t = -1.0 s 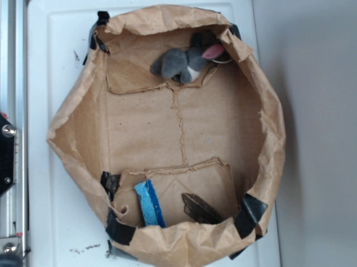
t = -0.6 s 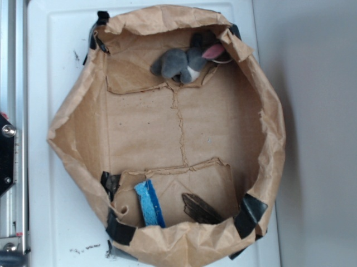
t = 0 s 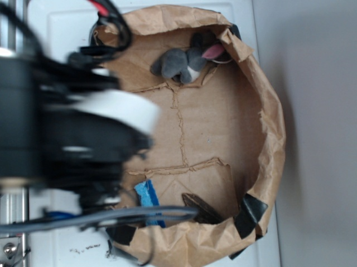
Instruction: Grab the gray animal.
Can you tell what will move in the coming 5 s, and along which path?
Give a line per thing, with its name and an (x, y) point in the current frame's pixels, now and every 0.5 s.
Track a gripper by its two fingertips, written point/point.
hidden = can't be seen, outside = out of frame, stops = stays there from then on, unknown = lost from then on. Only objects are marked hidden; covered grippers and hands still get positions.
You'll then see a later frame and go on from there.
gray plush bunny: (187, 60) (187, 60) (187, 60) hidden hidden (187, 60) (187, 60) (191, 64) (195, 67) (189, 75) (179, 92)
black robot gripper: (103, 100)/(103, 166) (143, 82)/(143, 146) (151, 78)/(151, 142) (176, 72)/(176, 133) (202, 66)/(202, 123) (174, 54)/(185, 104) (158, 50)/(180, 92) (173, 53)/(190, 87) (179, 61)/(187, 80) (173, 69)/(180, 87) (163, 85)/(166, 103)

